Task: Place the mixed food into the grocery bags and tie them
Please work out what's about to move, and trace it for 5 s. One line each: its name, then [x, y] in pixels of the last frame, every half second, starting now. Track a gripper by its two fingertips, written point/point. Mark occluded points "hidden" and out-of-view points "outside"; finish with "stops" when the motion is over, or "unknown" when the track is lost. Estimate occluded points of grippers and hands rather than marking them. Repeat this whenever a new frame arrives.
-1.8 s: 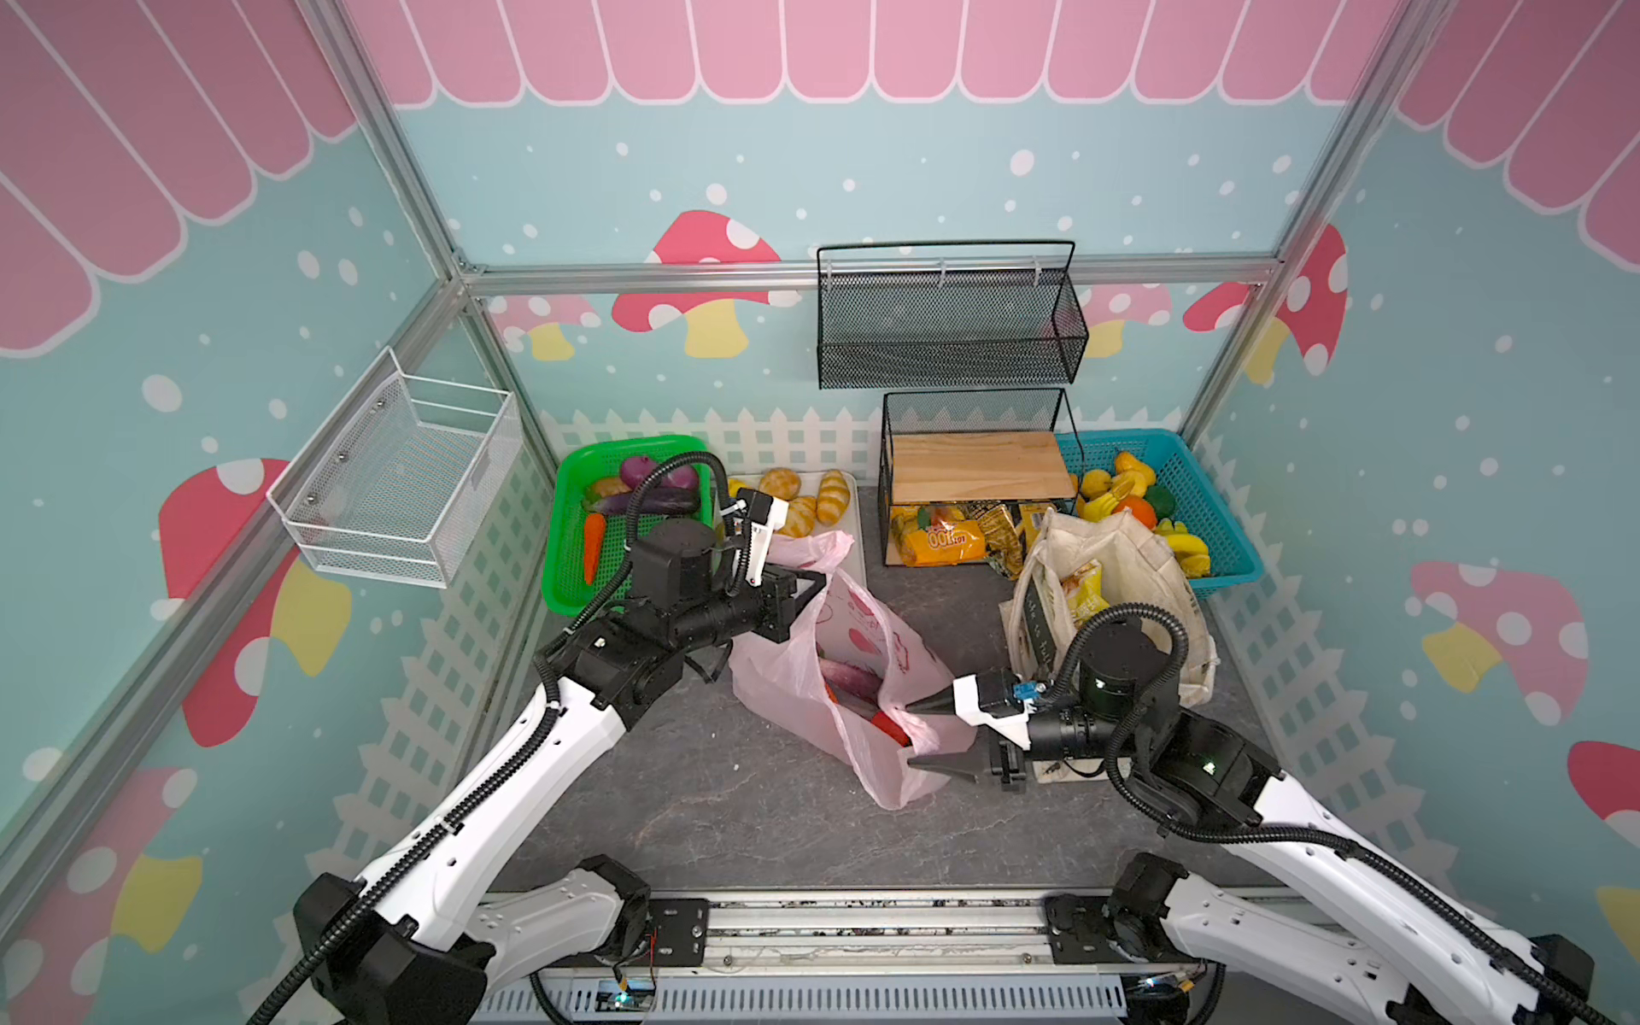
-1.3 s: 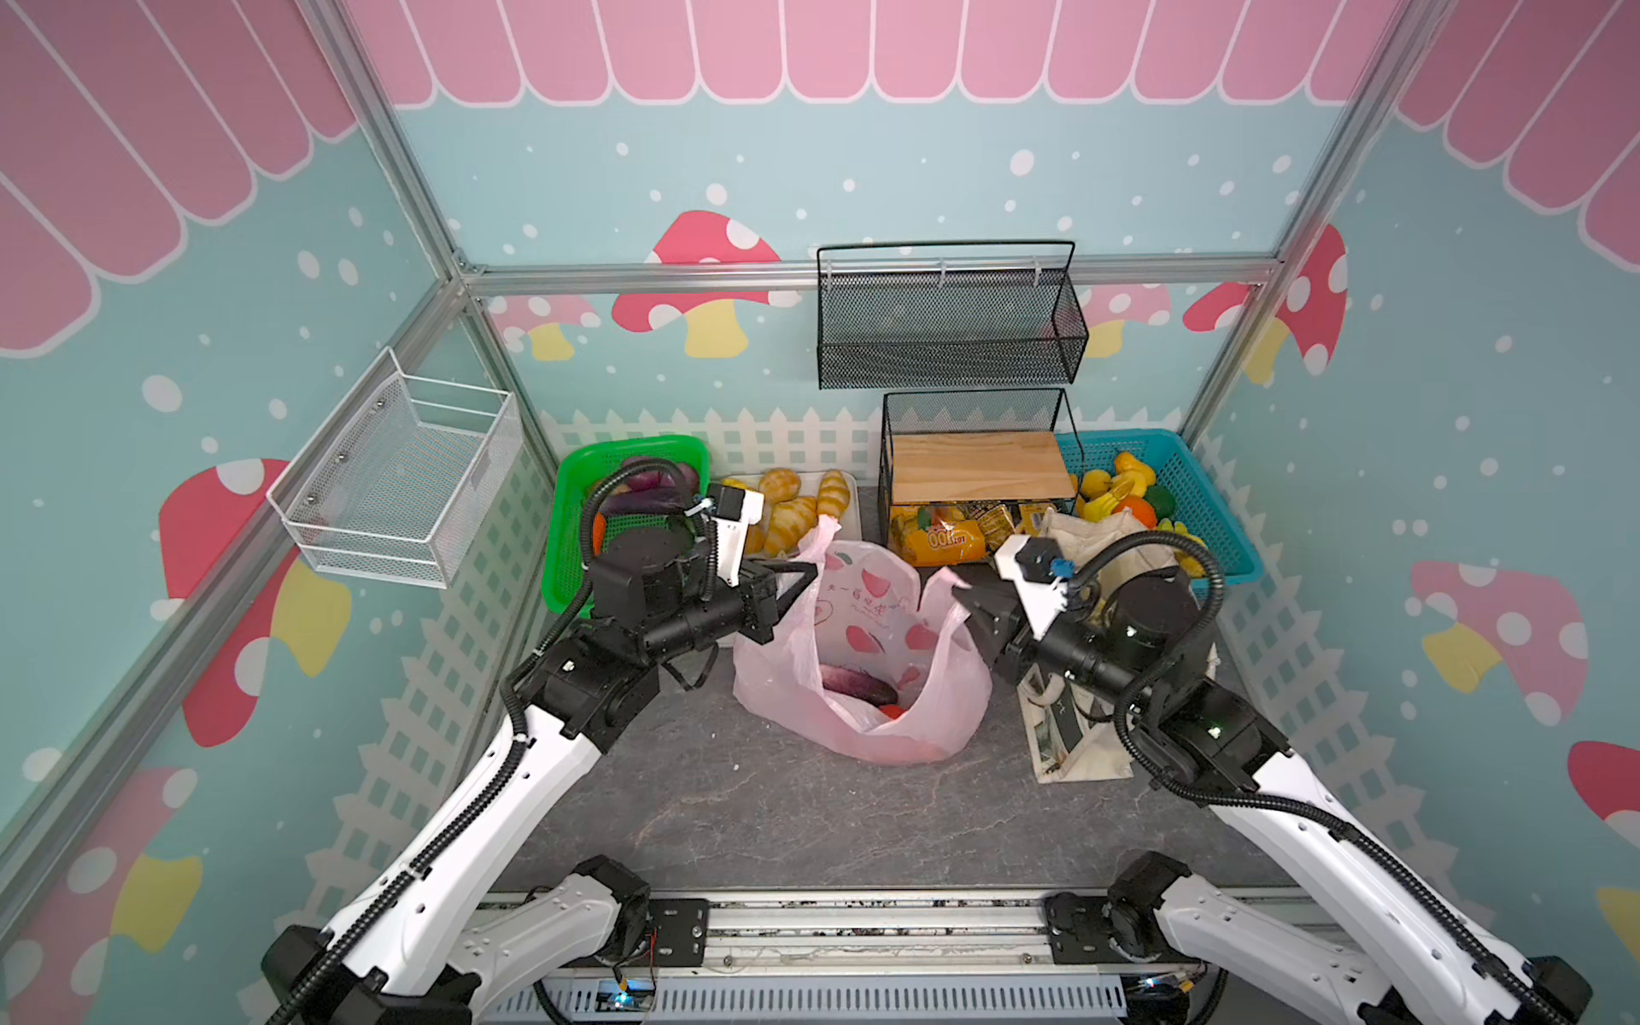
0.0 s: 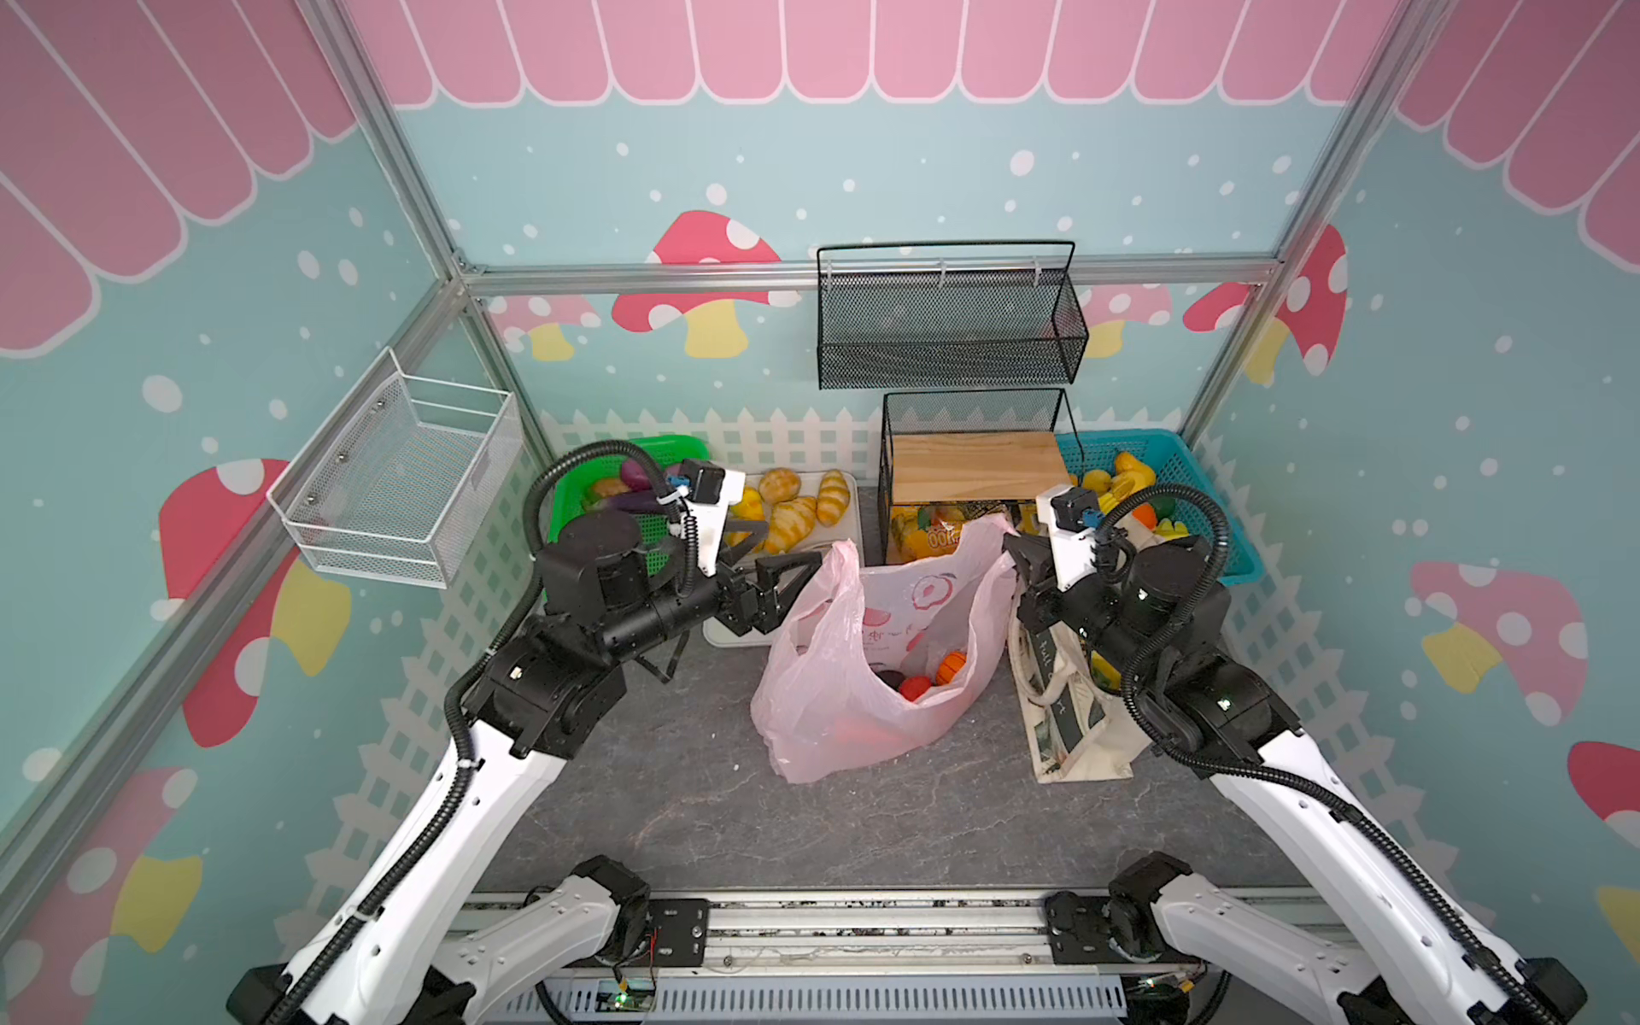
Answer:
pink plastic bag: [884, 653] [884, 653] [888, 649] [896, 646] [905, 625] [905, 630] [902, 633] [912, 633] [912, 633] [910, 648] [910, 652]
robot's left gripper: [771, 530]/[819, 559] [828, 531]/[879, 570] [868, 543]/[883, 555] [864, 529]/[864, 529] [840, 489]/[840, 489] [844, 503]/[844, 504] [844, 501]/[844, 501] [861, 514]/[861, 515] [865, 518]/[865, 518] [848, 526]/[858, 529] [865, 536]/[866, 536]
robot's right gripper: [1006, 536]/[1008, 535] [1003, 537]/[1005, 536] [1007, 536]/[1009, 535] [1041, 522]/[1043, 521] [1048, 509]/[1049, 508] [980, 516]/[1044, 482] [845, 570]/[891, 511] [812, 604]/[851, 547] [818, 576]/[836, 557] [838, 589]/[839, 588] [812, 617]/[847, 575]

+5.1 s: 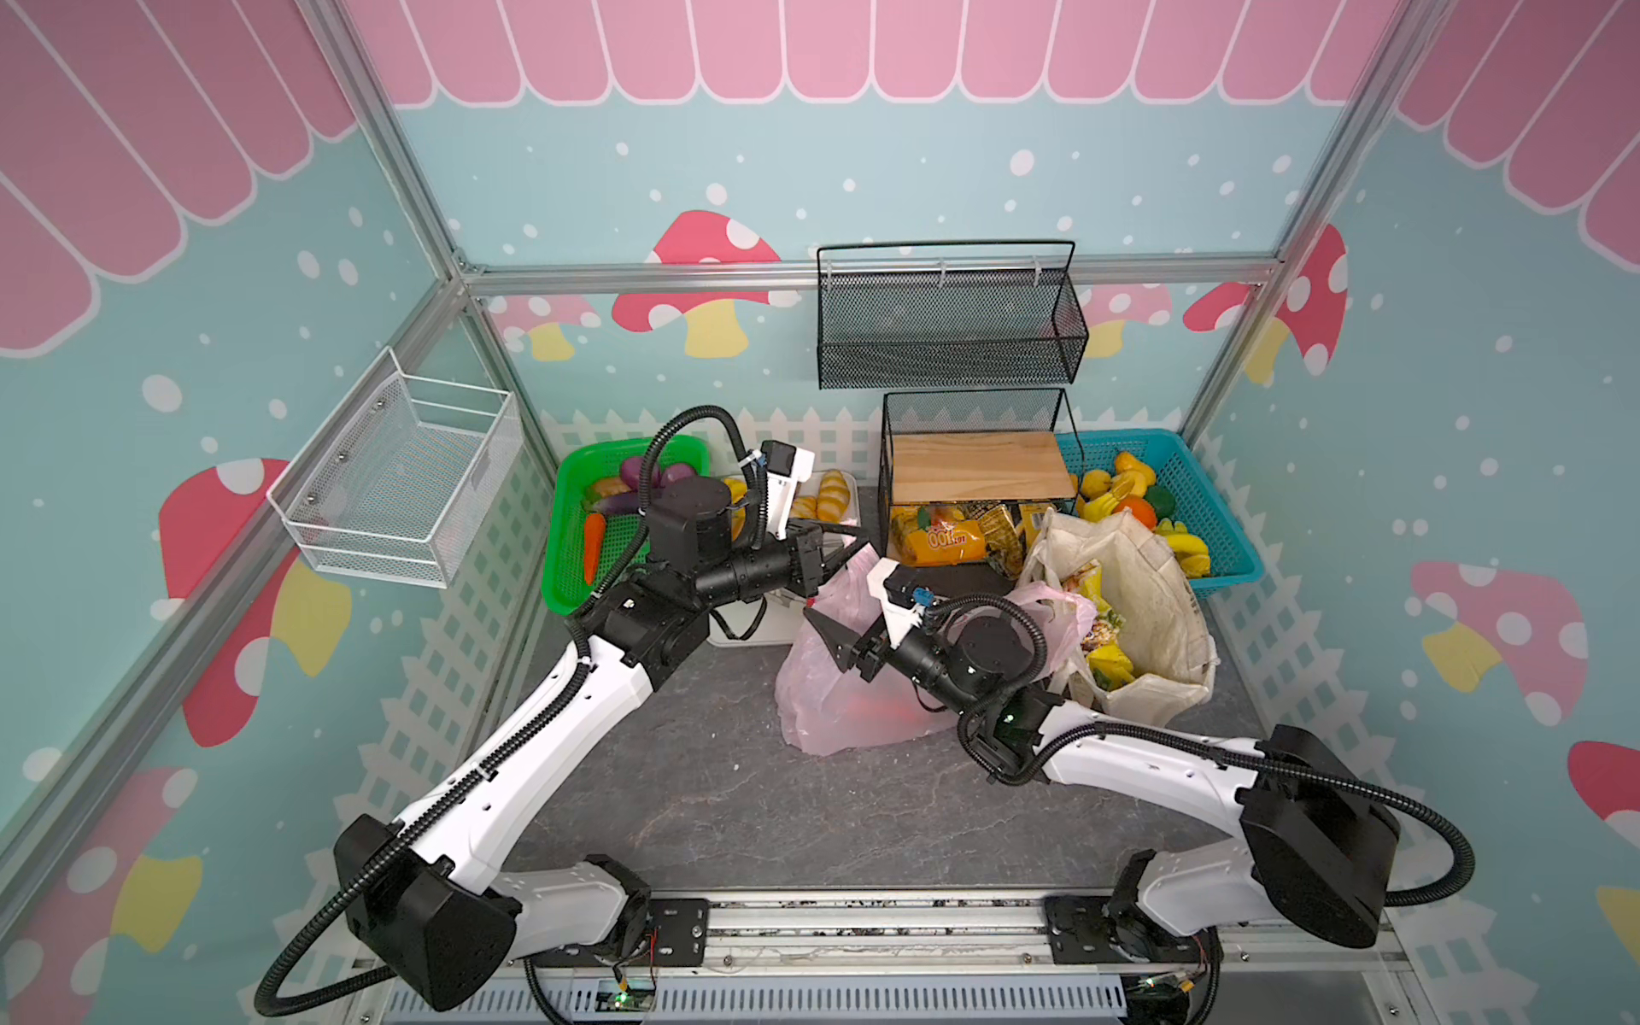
robot's right gripper: [808, 607]/[846, 566] [832, 561]/[859, 554] [824, 597]/[874, 571] [831, 603]/[863, 546] [820, 604]/[823, 591] [839, 610]/[859, 560] [819, 596]/[831, 527] [815, 602]/[814, 582] [829, 600]/[832, 580] [815, 589]/[842, 541] [822, 553]/[840, 542]

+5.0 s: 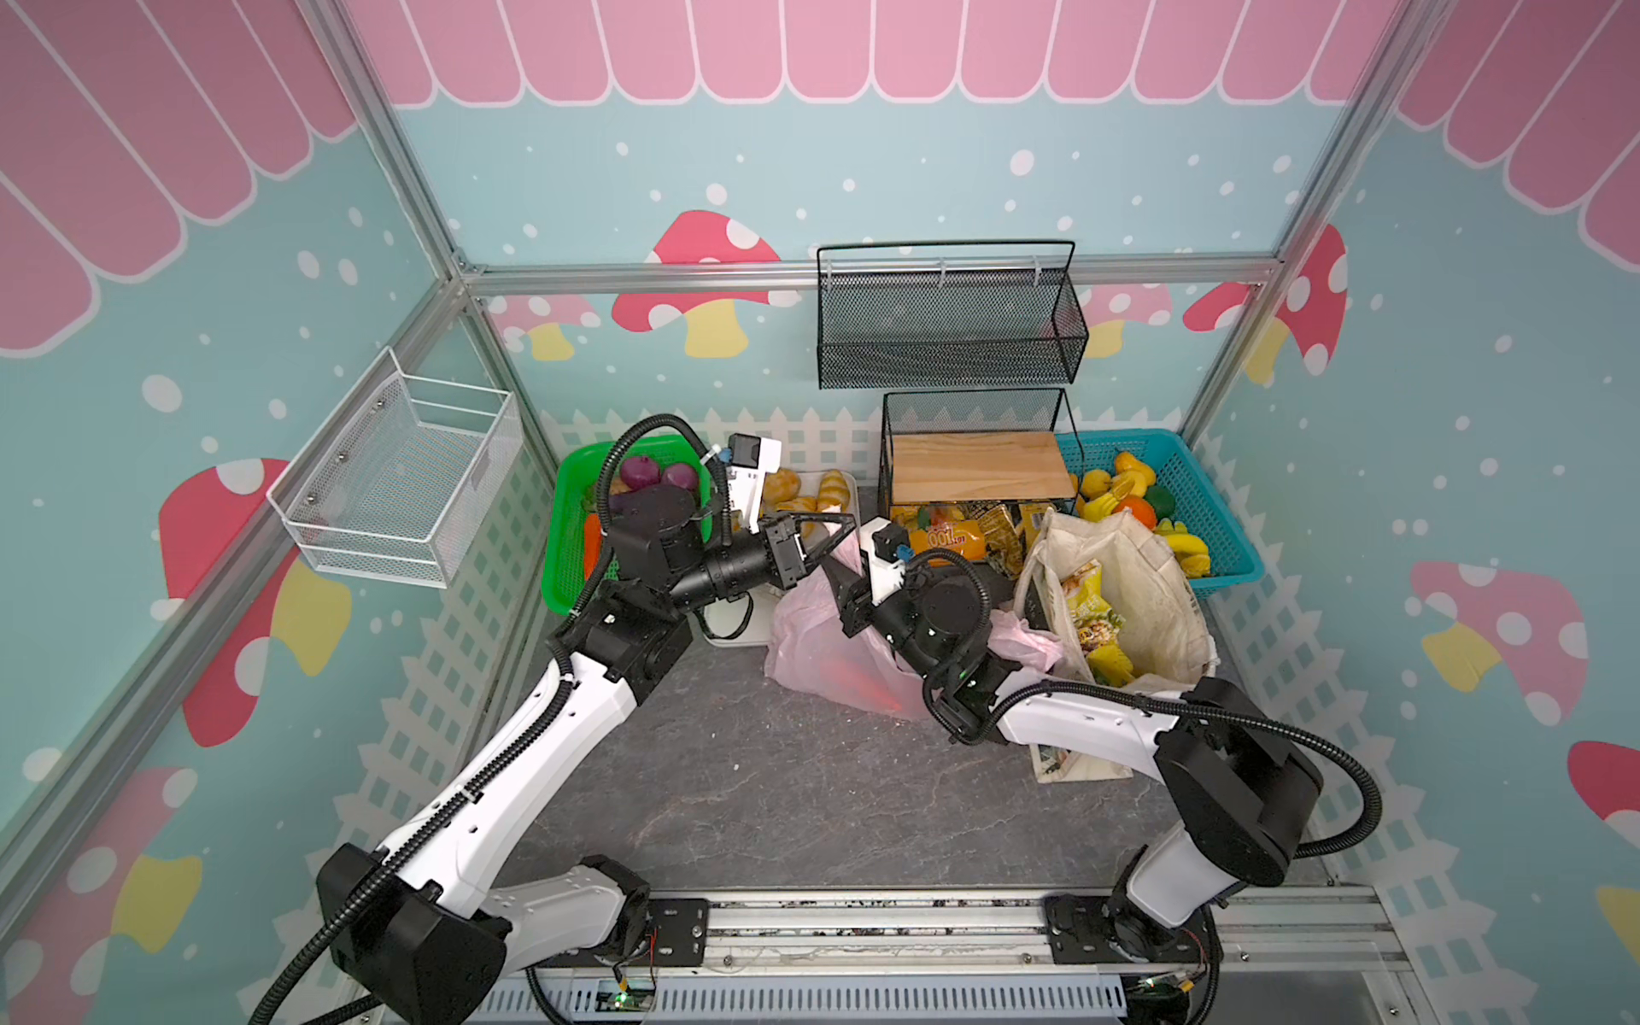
robot's left gripper: [853, 522]/[853, 522] [829, 513]/[830, 513] [806, 504]/[806, 504] [793, 501]/[794, 501] [790, 501]/[792, 500] [709, 504]/[745, 508] [901, 515]/[944, 544] [962, 517]/[1003, 545] [987, 517]/[1026, 541] [1011, 523]/[1020, 529] [1019, 525]/[1019, 525]
robot's right gripper: [822, 553]/[840, 542] [819, 570]/[865, 524] [901, 537]/[948, 478] [981, 653]/[1025, 597] [978, 631]/[989, 619] [970, 576]/[972, 575] [975, 558]/[976, 557] [973, 560]/[975, 559] [971, 560]/[972, 559] [969, 570]/[983, 560] [959, 594]/[1010, 556]

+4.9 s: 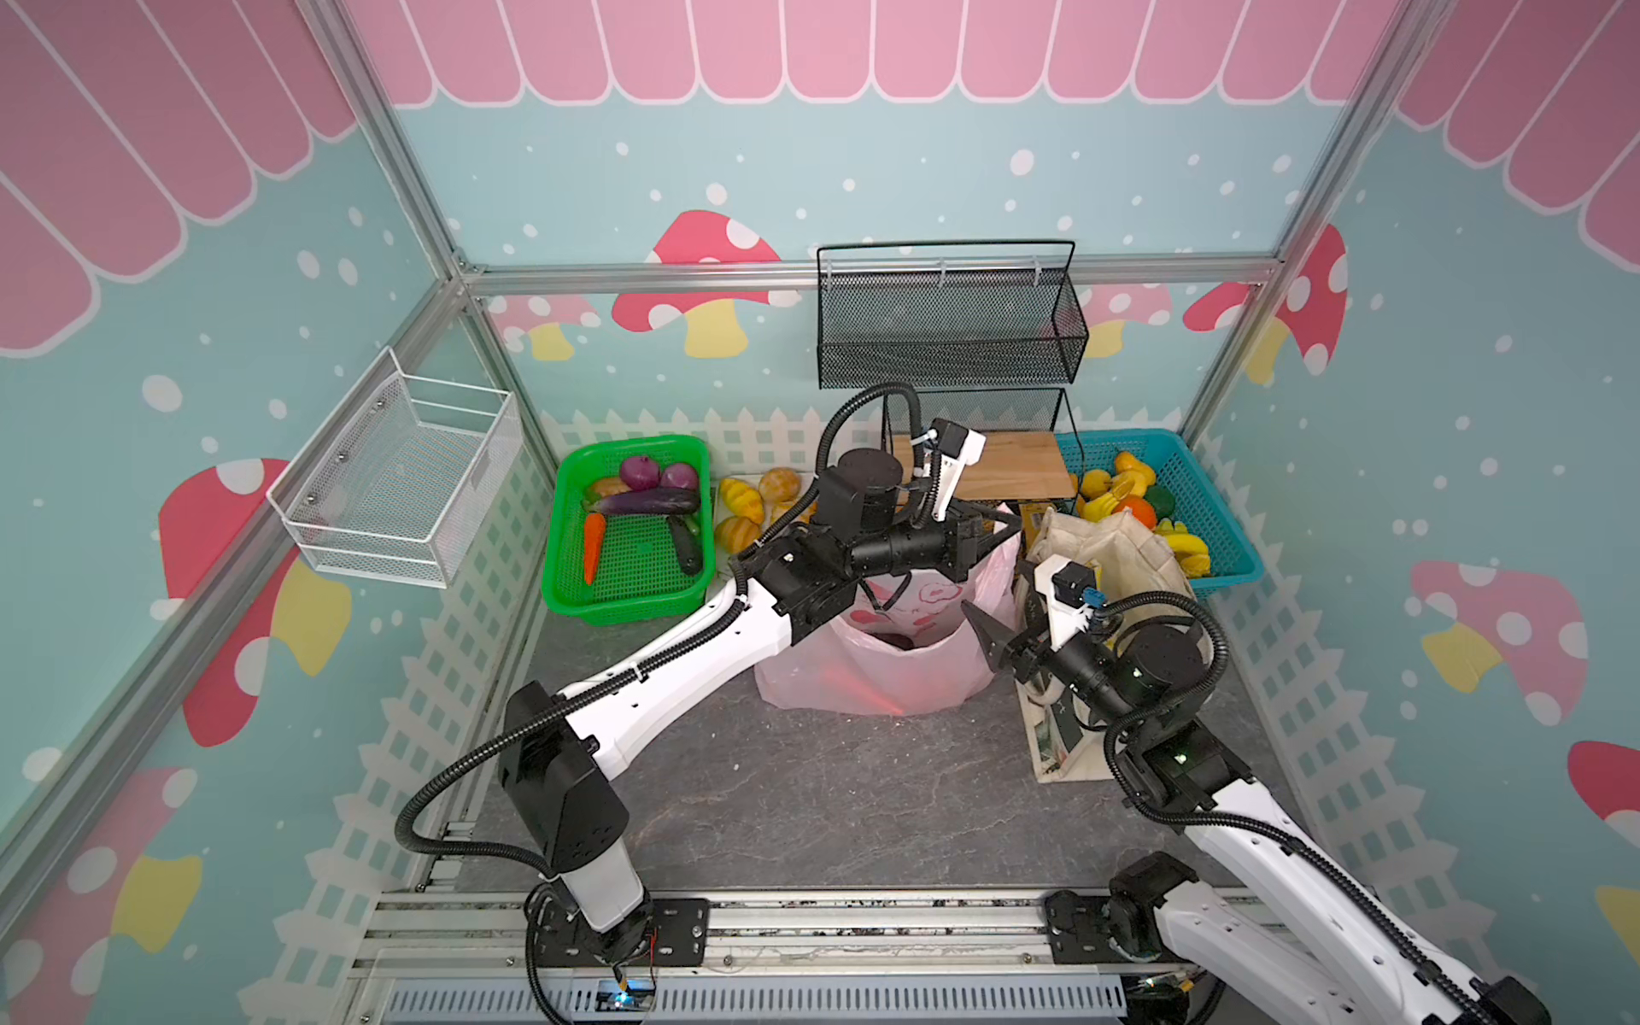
robot's left gripper: [1018, 524]/[1019, 524] [1019, 524]/[1020, 524] [1001, 525]/[1001, 526] [992, 516]/[993, 516] [987, 513]/[988, 513] [983, 505]/[983, 505] [984, 507]/[984, 507] [977, 517]/[977, 517] [973, 509]/[973, 509] [969, 510]/[976, 511] [885, 541]/[918, 585]
robot's right gripper: [964, 602]/[1015, 563] [973, 548]/[1027, 529] [983, 572]/[1011, 566] [959, 573]/[1009, 528] [942, 590]/[946, 582] [941, 579]/[973, 539] [944, 527]/[988, 520] [943, 563]/[977, 557] [947, 571]/[991, 529] [946, 567]/[948, 565] [955, 556]/[955, 555]

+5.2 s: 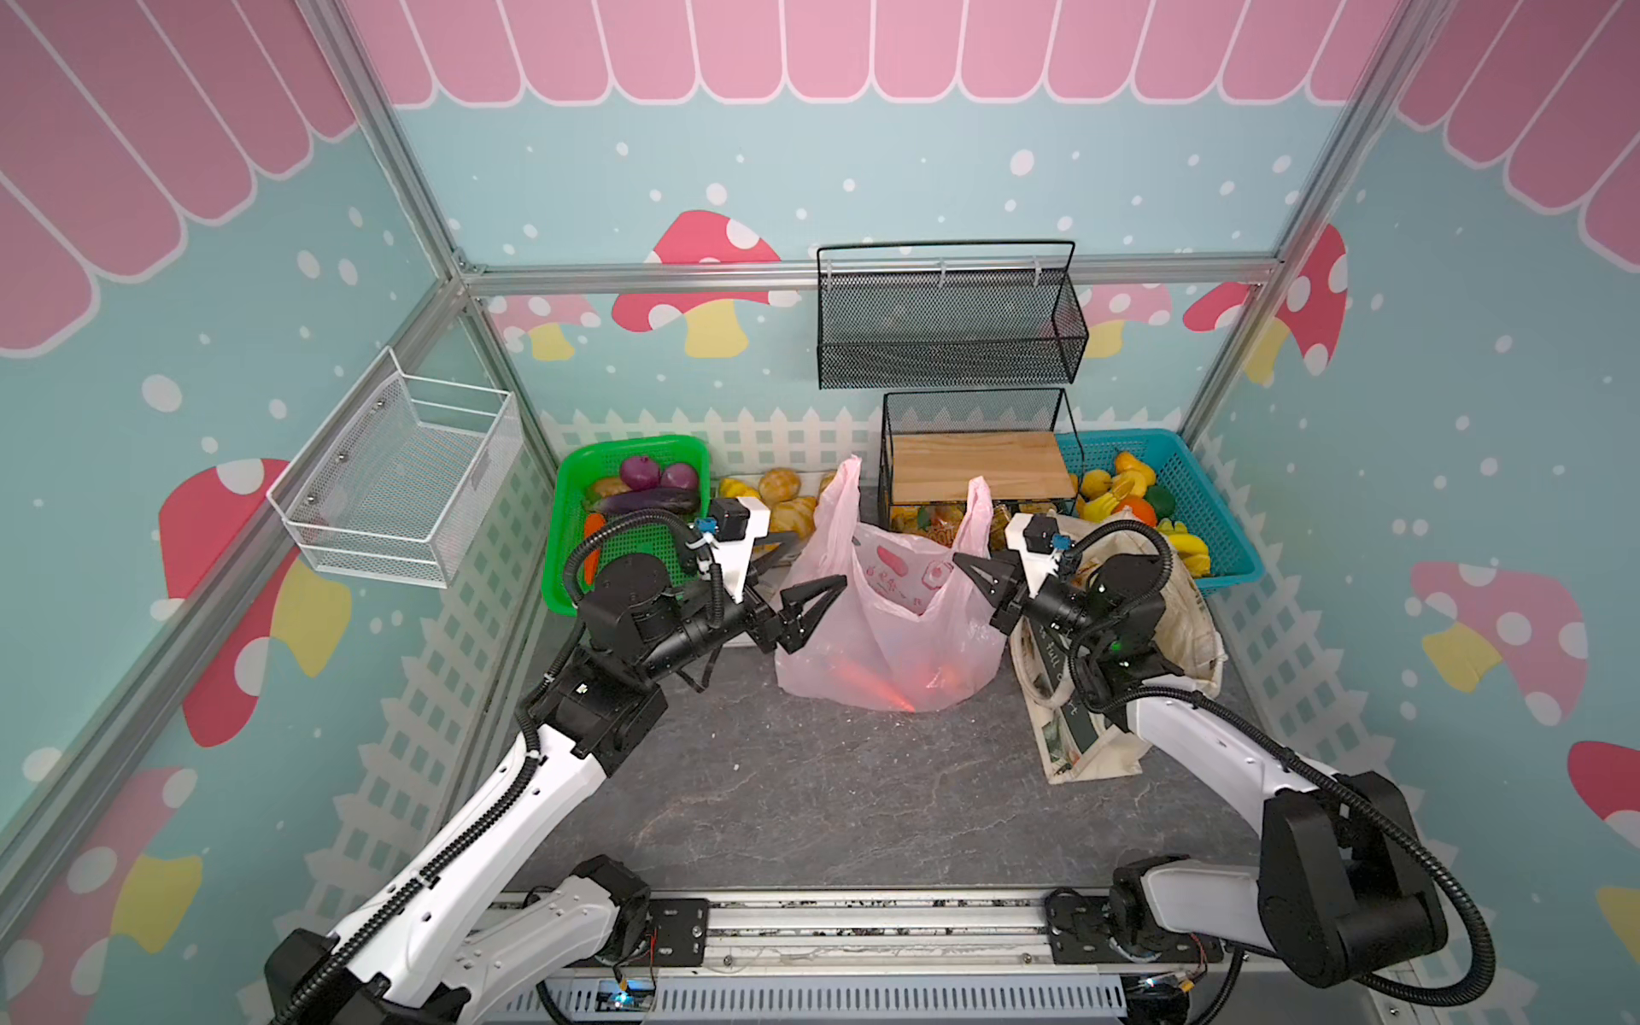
robot's left gripper: [803, 540]/[846, 581] [808, 519]/[853, 561] [837, 506]/[856, 529] [861, 548]/[861, 548] [893, 562]/[893, 563] [900, 557]/[900, 557] [902, 555]/[902, 556] [911, 553]/[911, 554] [913, 556]/[913, 556] [914, 530]/[911, 572] [965, 480]/[973, 526]
robot's right gripper: [956, 555]/[957, 554] [956, 555]/[957, 554] [955, 556]/[956, 555] [954, 546]/[955, 545] [945, 552]/[946, 550] [935, 564]/[942, 549] [929, 575]/[941, 540] [929, 572]/[939, 539] [930, 563]/[936, 543] stops

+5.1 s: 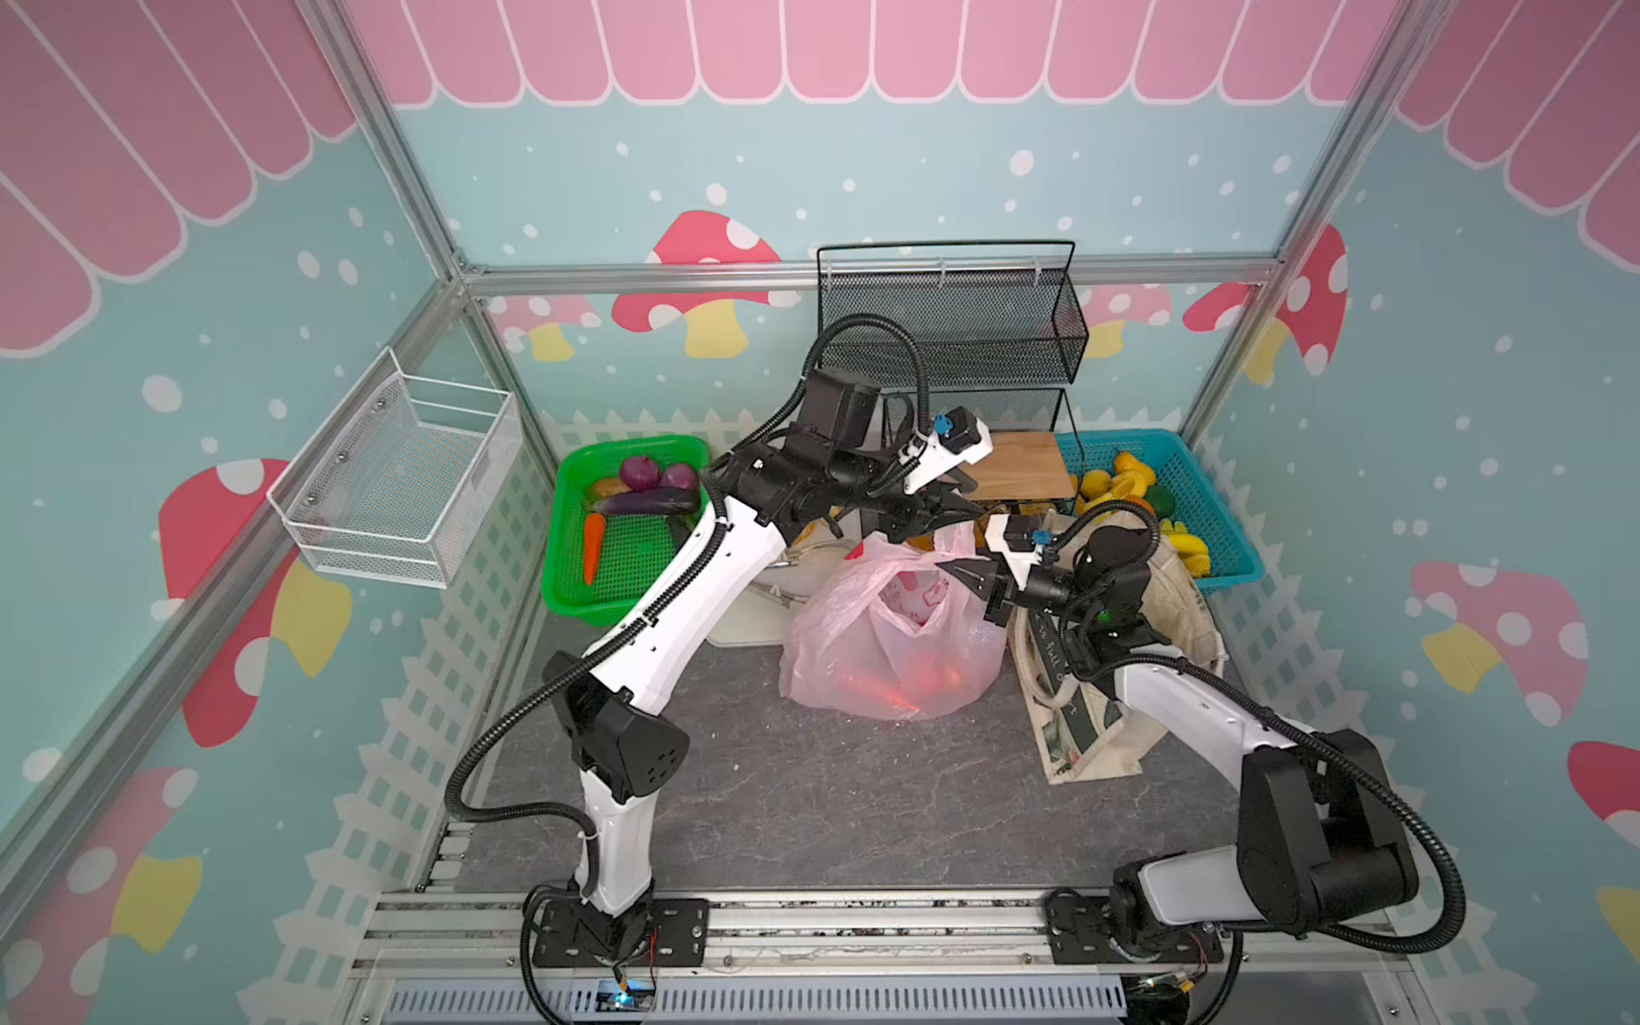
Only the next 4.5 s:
robot's left gripper: [975, 489]/[980, 513] [952, 543]/[953, 544] [939, 543]/[939, 543] [939, 547]/[939, 547] [945, 550]/[945, 550] [938, 558]/[939, 559] [936, 562]/[936, 562] stops
robot's right gripper: [937, 557]/[937, 556] [945, 544]/[948, 540] [945, 547]/[952, 537] [945, 548]/[956, 534] [951, 561]/[972, 537] [963, 547]/[970, 540] [953, 551]/[963, 539] [948, 548]/[967, 523] [936, 551]/[956, 526] [944, 543]/[945, 542]

